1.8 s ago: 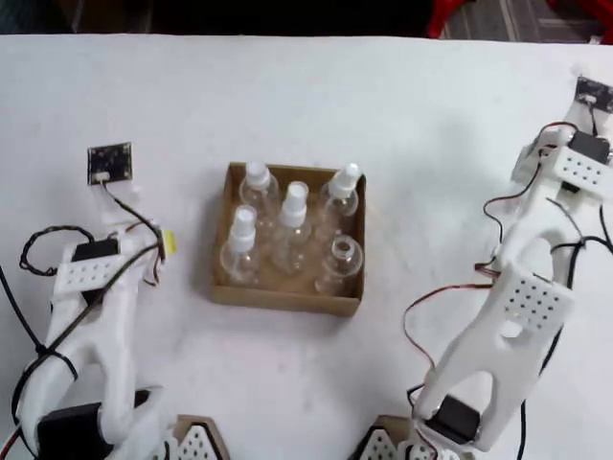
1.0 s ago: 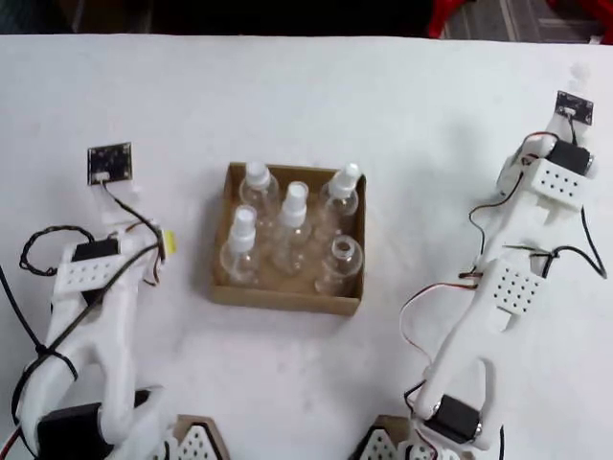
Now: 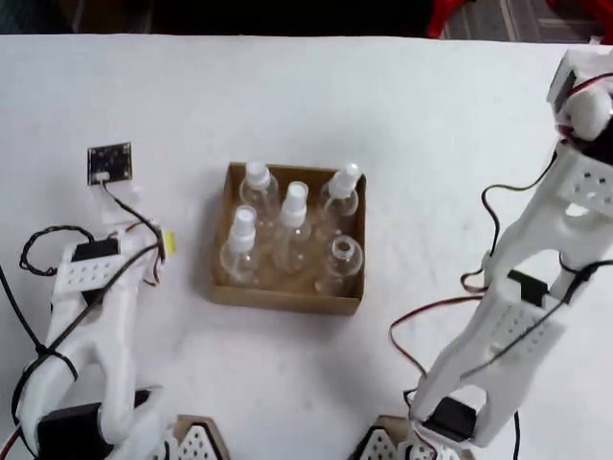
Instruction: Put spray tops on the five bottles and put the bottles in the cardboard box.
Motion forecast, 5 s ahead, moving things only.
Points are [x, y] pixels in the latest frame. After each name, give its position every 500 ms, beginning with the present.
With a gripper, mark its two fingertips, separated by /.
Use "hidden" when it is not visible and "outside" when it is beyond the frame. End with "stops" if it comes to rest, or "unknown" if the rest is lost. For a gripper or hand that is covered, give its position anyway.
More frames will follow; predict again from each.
white spray top with dip tube: hidden [482, 144] [405, 194] [381, 156] [367, 159] [367, 164] [373, 162] [377, 161] [382, 166] [408, 175] [428, 177]
right gripper: [561, 94]/[578, 101] [484, 100]/[507, 103] [394, 141]/[424, 141] [373, 120]/[401, 120] [357, 123]/[385, 121] [359, 131]/[387, 127] [365, 130]/[393, 125] [370, 129]/[397, 125] [375, 136]/[402, 132] [404, 150]/[434, 146] [425, 154]/[457, 150]

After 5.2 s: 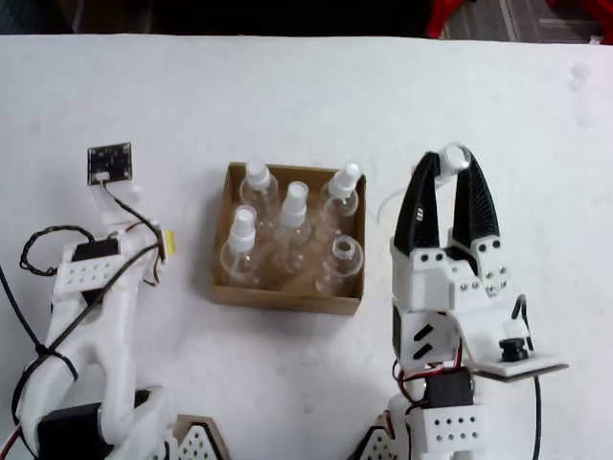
white spray top with dip tube: [434, 176] [420, 186] [415, 184] [421, 181] [419, 172] [418, 163] [417, 159] [418, 160] [418, 158] [416, 155] [406, 165]
right gripper: [431, 152]/[464, 149] [431, 167]/[457, 163] [426, 162]/[450, 160] [434, 159]/[458, 157] [430, 147]/[453, 147] [427, 135]/[448, 137] [426, 130]/[447, 132] [429, 133]/[452, 135] [430, 131]/[453, 133] [428, 128]/[450, 131] [414, 137]/[436, 138]

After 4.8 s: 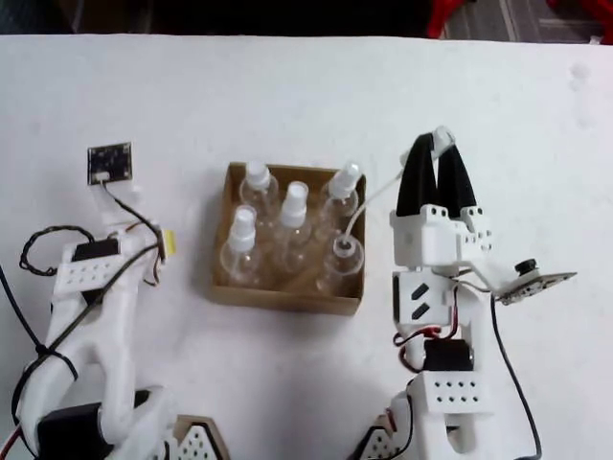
white spray top with dip tube: [415, 160] [394, 172] [377, 190] [368, 212] [360, 220] [351, 236] [347, 238] [343, 240] [339, 241] [343, 241] [345, 241]
right gripper: [427, 133]/[448, 136] [395, 142]/[419, 142] [373, 159]/[397, 156] [361, 178]/[386, 177] [355, 187]/[382, 182] [353, 191]/[391, 182] [340, 199]/[374, 192] [329, 207]/[356, 202] [329, 214]/[338, 213] [334, 213]/[343, 212] [346, 189]/[357, 189]

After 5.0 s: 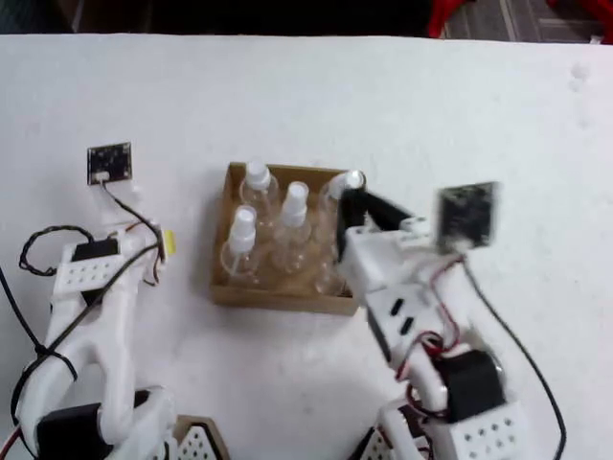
left gripper: [123, 247]/[170, 241] [111, 237]/[156, 229] [61, 197]/[88, 192] [78, 224]/[98, 220] [94, 250]/[108, 248] [124, 272]/[137, 270] [143, 300]/[159, 298] [147, 308]/[163, 307] [148, 311]/[163, 310] stops
right gripper: [346, 189]/[357, 189] [454, 154]/[462, 156] [486, 195]/[496, 195] [470, 207]/[480, 209] [454, 220]/[464, 222] [464, 232]/[472, 235] [442, 280]/[451, 281] [428, 299]/[437, 299] [419, 309]/[427, 309] [409, 319]/[418, 319] [409, 319]/[418, 319]

